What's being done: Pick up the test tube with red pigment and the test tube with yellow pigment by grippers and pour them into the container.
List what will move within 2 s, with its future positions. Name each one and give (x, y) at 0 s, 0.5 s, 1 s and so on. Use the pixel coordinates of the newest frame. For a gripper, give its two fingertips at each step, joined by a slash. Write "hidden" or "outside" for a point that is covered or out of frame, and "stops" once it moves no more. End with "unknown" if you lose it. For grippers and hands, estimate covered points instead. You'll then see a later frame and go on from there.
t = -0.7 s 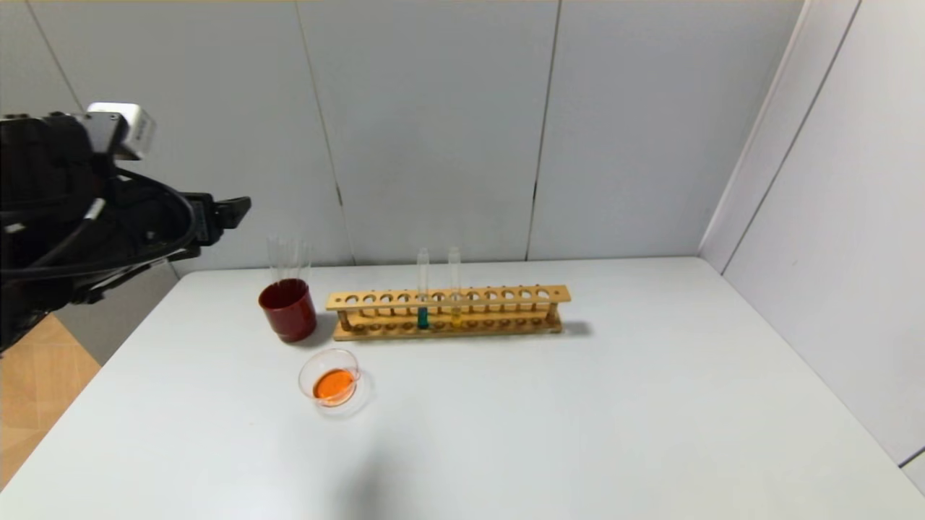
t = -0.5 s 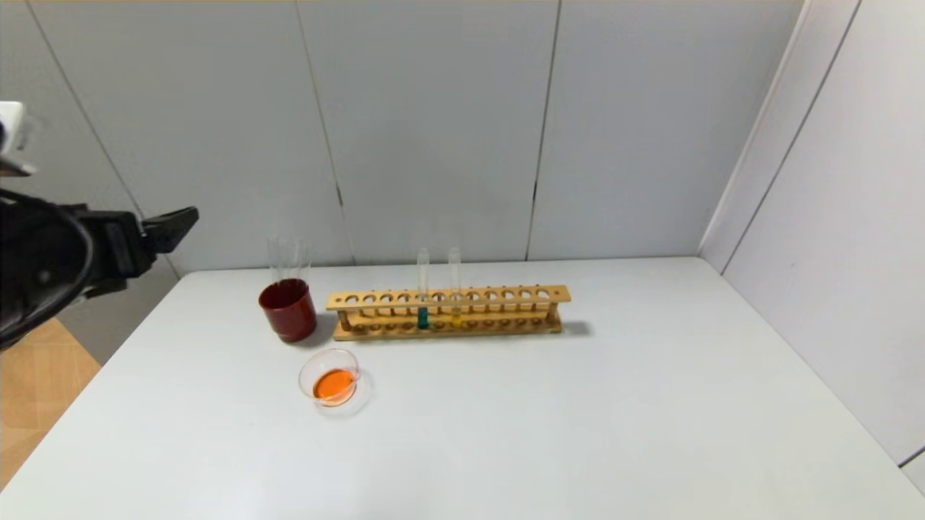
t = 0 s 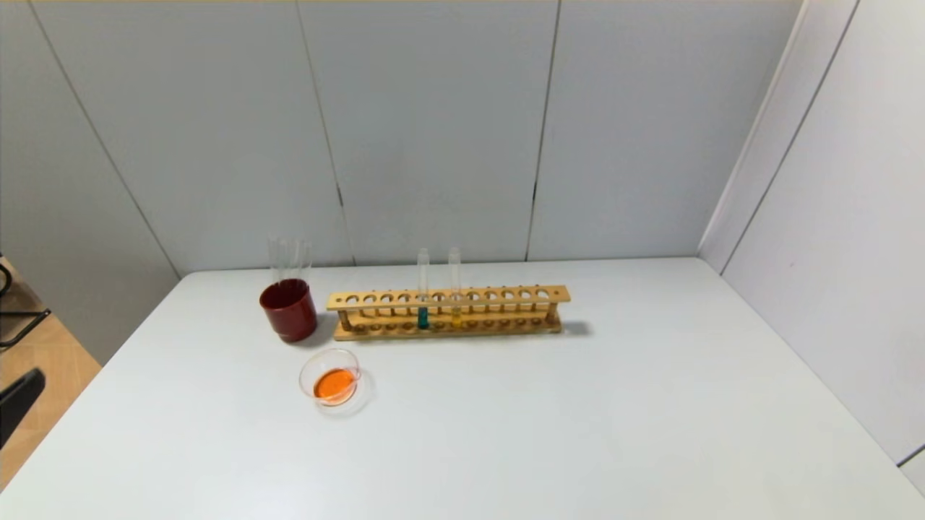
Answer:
robot's left gripper: outside/(37, 375) outside outside outside outside

